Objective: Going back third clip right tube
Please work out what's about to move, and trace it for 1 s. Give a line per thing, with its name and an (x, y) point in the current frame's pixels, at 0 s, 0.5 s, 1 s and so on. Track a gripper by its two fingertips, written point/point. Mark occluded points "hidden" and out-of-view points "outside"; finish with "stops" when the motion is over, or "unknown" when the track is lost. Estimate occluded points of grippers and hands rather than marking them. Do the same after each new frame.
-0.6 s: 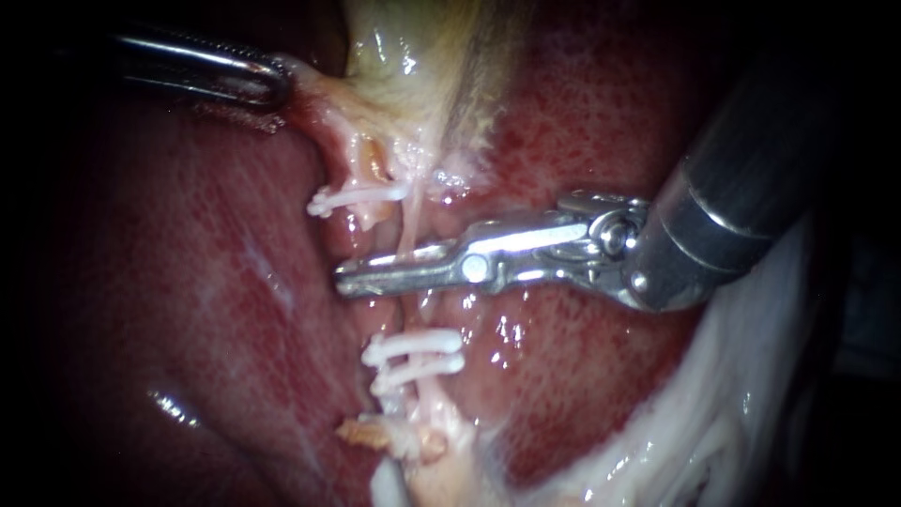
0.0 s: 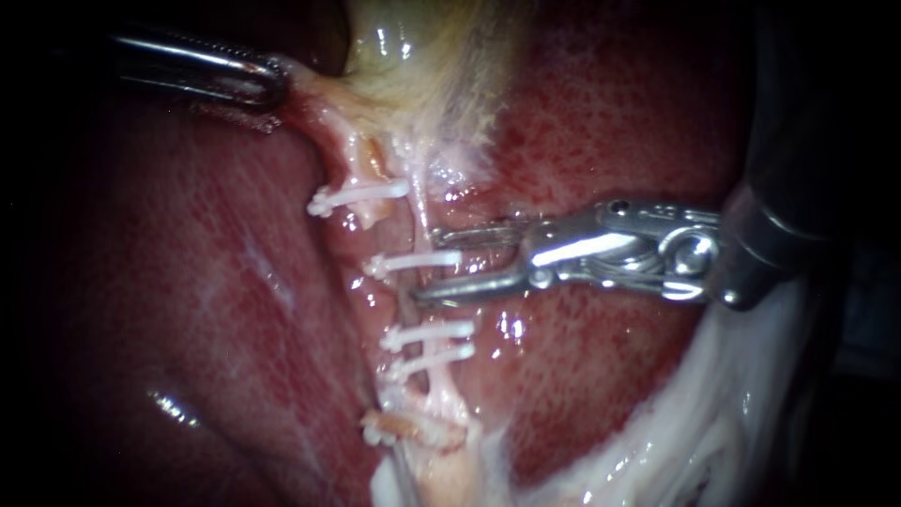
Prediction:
white surgical clip: (414, 262) (423, 264) (437, 264)
gallbladder: (408, 87) (414, 88) (427, 91)
left gripper: (287, 75)/(282, 97) (298, 81)/(293, 103) (325, 106)/(318, 126)
right gripper: (434, 237)/(414, 297) (520, 240)/(519, 320) (559, 243)/(561, 332)

